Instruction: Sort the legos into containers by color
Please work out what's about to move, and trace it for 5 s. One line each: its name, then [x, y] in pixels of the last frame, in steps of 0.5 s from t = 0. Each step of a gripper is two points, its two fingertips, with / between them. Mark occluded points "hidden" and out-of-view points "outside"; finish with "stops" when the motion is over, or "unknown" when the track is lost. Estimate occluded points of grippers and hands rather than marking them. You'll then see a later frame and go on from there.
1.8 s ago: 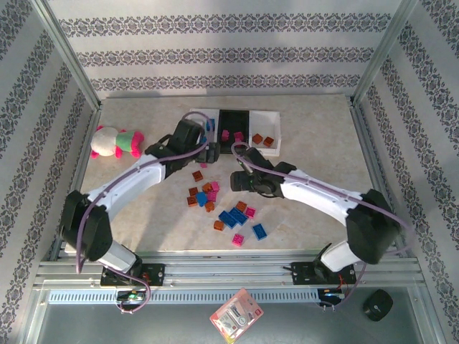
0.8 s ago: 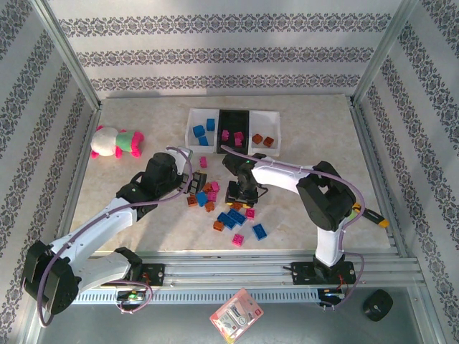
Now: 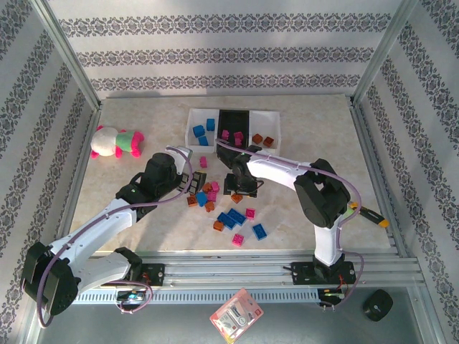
orange lego brick: [237, 198] [237, 199] [240, 198] [243, 196] [247, 194] hidden [259, 128] [260, 128] [261, 127] [261, 127] hidden
robot's left gripper: [178, 163]/[202, 173] [177, 163]/[201, 174] [177, 163]/[201, 174] [178, 163]/[201, 174] [178, 163]/[202, 174] [178, 167]/[203, 174] [177, 171]/[202, 172] [183, 171]/[206, 168] [190, 175]/[201, 172] [195, 164]/[201, 162] [235, 130]/[242, 130]
robot's right gripper: [231, 194]/[247, 196] [233, 197]/[249, 199] [234, 197]/[249, 199] [239, 196]/[251, 198] [244, 191]/[251, 192] [262, 129]/[267, 130] [255, 115]/[269, 117] [251, 123]/[271, 123] [258, 138]/[278, 138] [260, 133]/[281, 134] [279, 130]/[301, 132]

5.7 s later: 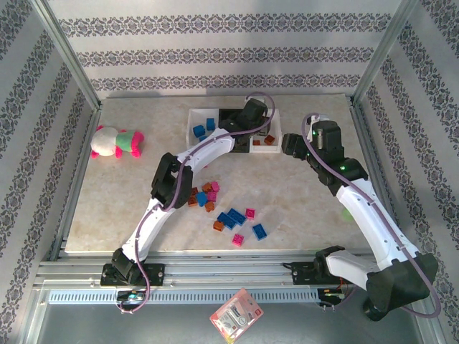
pink lego brick: [250, 214] [250, 214] [250, 214] [248, 207] [245, 195] [242, 184] hidden [233, 128] [237, 128] stops
robot's left gripper: [256, 122]/[264, 123] [245, 125]/[267, 129] [218, 143]/[241, 152] [209, 173]/[225, 193] [206, 179]/[221, 201] [204, 179]/[219, 201] [201, 178]/[218, 198] [197, 180]/[216, 197] [200, 181]/[217, 202] [205, 195]/[216, 219] [204, 196]/[214, 221]
robot's right gripper: [289, 138]/[310, 141] [284, 149]/[305, 151] [260, 185]/[280, 189] [245, 204]/[262, 208] [246, 213]/[255, 215] [239, 183]/[246, 184] [235, 126]/[242, 126] [225, 115]/[238, 115] [233, 144]/[252, 140] [247, 216]/[266, 209] [253, 228]/[264, 225]

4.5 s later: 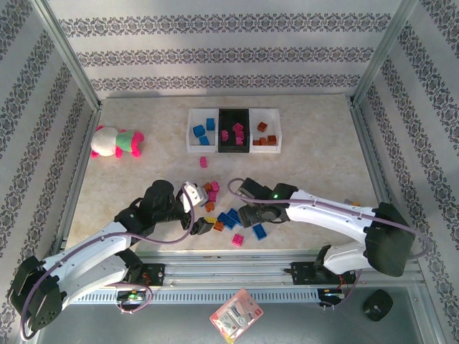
blue lego brick: [259, 231] [260, 232] [259, 214] hidden hidden [211, 134] [211, 134] [211, 134] [211, 134] [211, 134] hidden
robot's left gripper: [205, 195]/[215, 219] [204, 196]/[214, 221] [205, 197]/[215, 222] [203, 190]/[216, 212] [194, 182]/[213, 199] [188, 182]/[210, 193] [181, 174]/[205, 177] [180, 178]/[200, 173] [182, 188]/[196, 184] [187, 193]/[194, 191] [200, 166]/[206, 164]
robot's right gripper: [247, 217]/[266, 209] [253, 228]/[264, 225] [254, 209]/[261, 208] [241, 130]/[247, 130] [206, 108]/[212, 107] [205, 118]/[220, 114] [221, 158]/[240, 150] [227, 172]/[246, 162] [224, 176]/[242, 166] [223, 176]/[242, 166] [235, 169]/[255, 162]

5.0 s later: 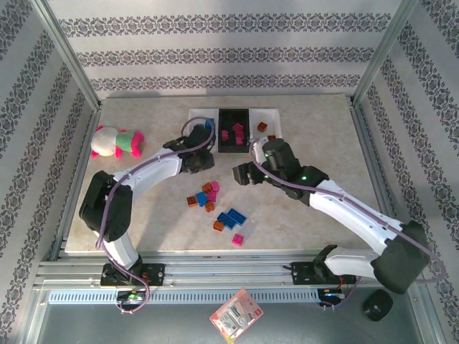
long blue lego brick: [237, 216] [237, 216] [237, 216] [237, 216] [237, 216] [237, 216] [237, 216] [238, 217] hidden [202, 128] [201, 129]
long blue lego brick: [227, 221] [227, 221] [227, 221] [227, 221] [227, 221] [227, 221] [232, 226] [236, 230] stops
robot's left gripper: [200, 165]/[207, 163] [257, 126]/[263, 124] [257, 125]/[272, 123] [249, 117]/[270, 118] [206, 147]/[230, 155] [183, 172]/[205, 190] [185, 186]/[204, 205] [188, 188]/[206, 207] [188, 187]/[206, 206] [172, 184]/[196, 192] [171, 184]/[196, 188]
robot's right gripper: [236, 169]/[256, 161] [261, 167]/[283, 162] [267, 170]/[288, 166] [258, 179]/[279, 174] [238, 197]/[257, 189] [226, 199]/[244, 194] [223, 214]/[241, 207] [232, 219]/[243, 215] [236, 197]/[242, 195] [202, 132]/[208, 130] [195, 125]/[208, 120]

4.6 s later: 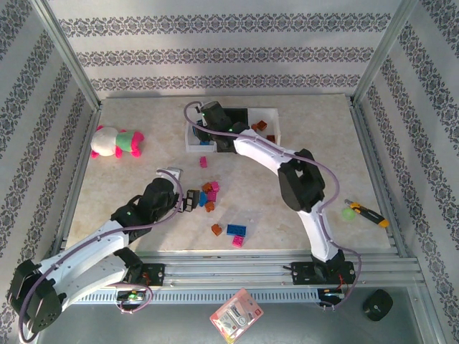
long blue lego brick: [236, 230] [236, 230] [236, 230] hidden hidden hidden [241, 226] [241, 220] [240, 205] [202, 128] hidden
robot's left gripper: [170, 185]/[195, 191] [173, 182]/[198, 188] [190, 178]/[209, 196] [196, 190]/[209, 215] [197, 197]/[208, 223] [197, 199]/[207, 226] [197, 199]/[206, 226] [197, 200]/[206, 227] [196, 199]/[206, 225] [193, 196]/[206, 221] [192, 194]/[206, 218]
robot's right gripper: [201, 128]/[206, 126] [195, 124]/[210, 119] [215, 154]/[232, 144] [235, 209]/[249, 195] [229, 231]/[240, 215] [230, 232]/[240, 218] [232, 224]/[244, 213] [235, 219]/[244, 214] [234, 198]/[240, 196] [204, 132]/[210, 130] [195, 122]/[206, 118]

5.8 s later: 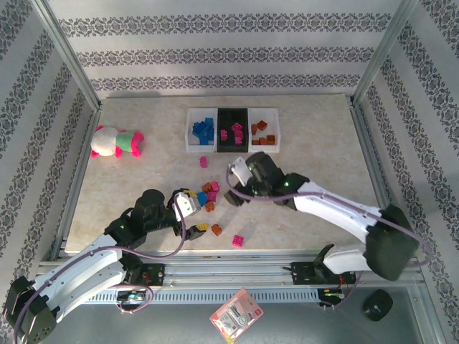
pink lego brick: [237, 241] hidden hidden hidden hidden hidden hidden hidden [232, 135] stops
robot's left gripper: [197, 198]/[207, 224] [197, 197]/[207, 224] [197, 197]/[207, 224] [197, 197]/[207, 224] [197, 197]/[207, 224] [197, 198]/[206, 225] [194, 195]/[206, 221] [181, 181]/[203, 191] [189, 169]/[212, 171] [190, 165]/[208, 164] [202, 162]/[207, 161]
robot's right gripper: [227, 193]/[239, 179] [232, 234]/[242, 217] [230, 250]/[239, 235] [232, 244]/[238, 235] [237, 222]/[241, 217] [226, 144]/[232, 142] [225, 120]/[236, 118] [230, 122]/[252, 113] [249, 156]/[273, 146] [250, 159]/[273, 149] [248, 162]/[271, 151]

